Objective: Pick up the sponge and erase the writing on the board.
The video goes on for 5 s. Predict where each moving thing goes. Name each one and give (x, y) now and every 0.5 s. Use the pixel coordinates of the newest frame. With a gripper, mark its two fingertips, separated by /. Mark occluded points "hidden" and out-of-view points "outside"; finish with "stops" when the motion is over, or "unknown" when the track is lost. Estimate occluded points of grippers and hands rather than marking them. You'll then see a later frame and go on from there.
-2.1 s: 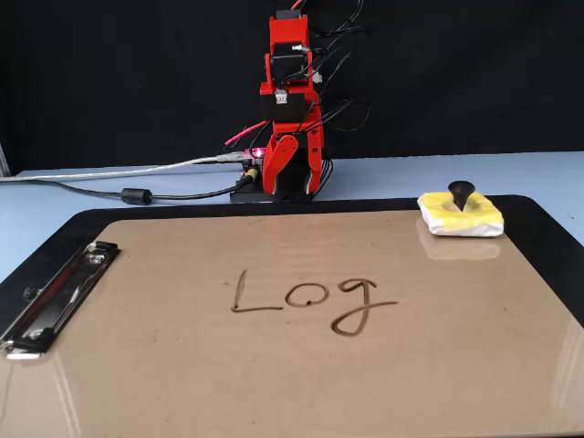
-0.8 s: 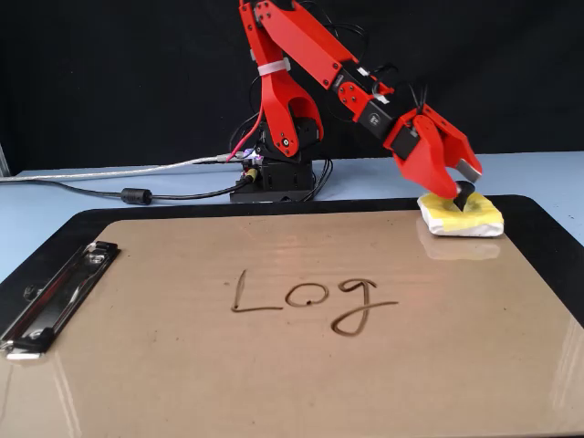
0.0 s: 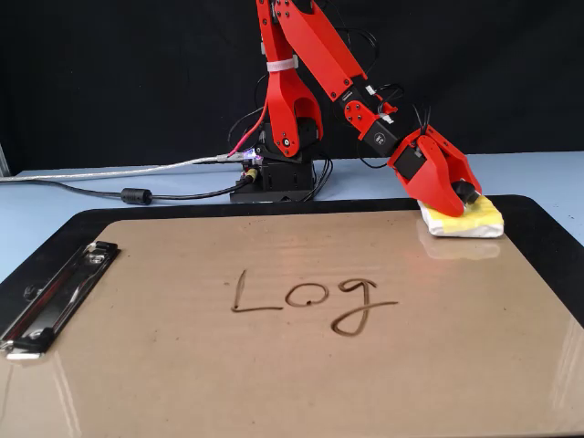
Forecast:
yellow and white sponge with black knob: (462, 214) (434, 203) (296, 172) (247, 219) (233, 267) (250, 251) (241, 295) (266, 272) (281, 252) (269, 251) (256, 251)
red robot gripper: (459, 214)/(478, 194) (430, 205)/(452, 188) (277, 165)/(310, 166) (226, 212)/(258, 216) (210, 259)/(244, 265) (230, 245)/(262, 250) (216, 285)/(253, 291) (243, 266)/(278, 268) (261, 248)/(293, 249) (248, 247)/(279, 249) (234, 245)/(266, 249)

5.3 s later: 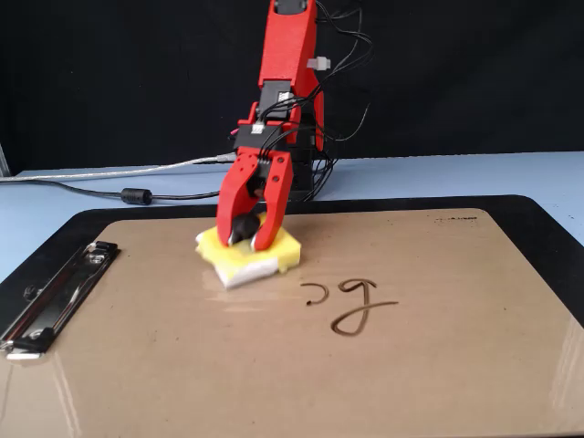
yellow and white sponge with black knob: (248, 251) (278, 247) (332, 273) (309, 274) (348, 296) (367, 284) (387, 272) (390, 274) (364, 299) (325, 272) (299, 254)
red robot gripper: (226, 245)/(257, 249) (258, 243)/(289, 244) (314, 273)/(349, 268) (290, 270)/(325, 269) (329, 294)/(368, 290) (351, 284)/(388, 277) (373, 274)/(408, 264) (377, 278)/(412, 268) (352, 305)/(386, 300) (312, 276)/(342, 274) (286, 259)/(311, 258)

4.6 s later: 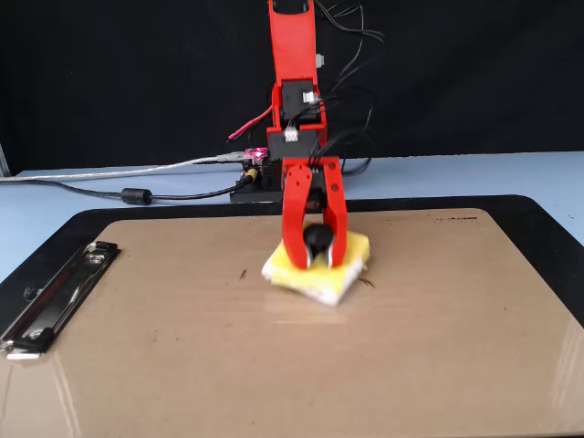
yellow and white sponge with black knob: (317, 264) (295, 252) (244, 239) (246, 231) (268, 262) (373, 282) (389, 261) (370, 248) (357, 251) (387, 235) (462, 198)
red robot gripper: (304, 267)/(333, 266) (281, 257)/(306, 256) (223, 243)/(244, 246) (224, 234)/(245, 237) (252, 266)/(275, 268) (368, 291)/(393, 287) (391, 267)/(414, 259) (369, 255)/(390, 249) (352, 260)/(374, 255) (391, 242)/(410, 234) (483, 203)/(497, 188)

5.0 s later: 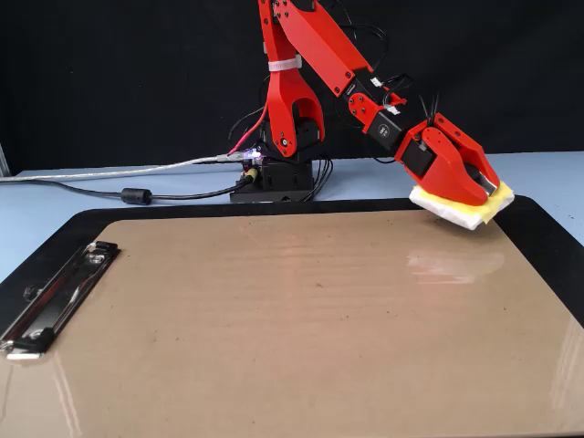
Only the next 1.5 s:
yellow and white sponge with black knob: (462, 198) (464, 215) stops
red robot gripper: (483, 203)/(497, 188) (436, 141)/(469, 124) (267, 196)/(310, 196) (266, 195)/(308, 196)

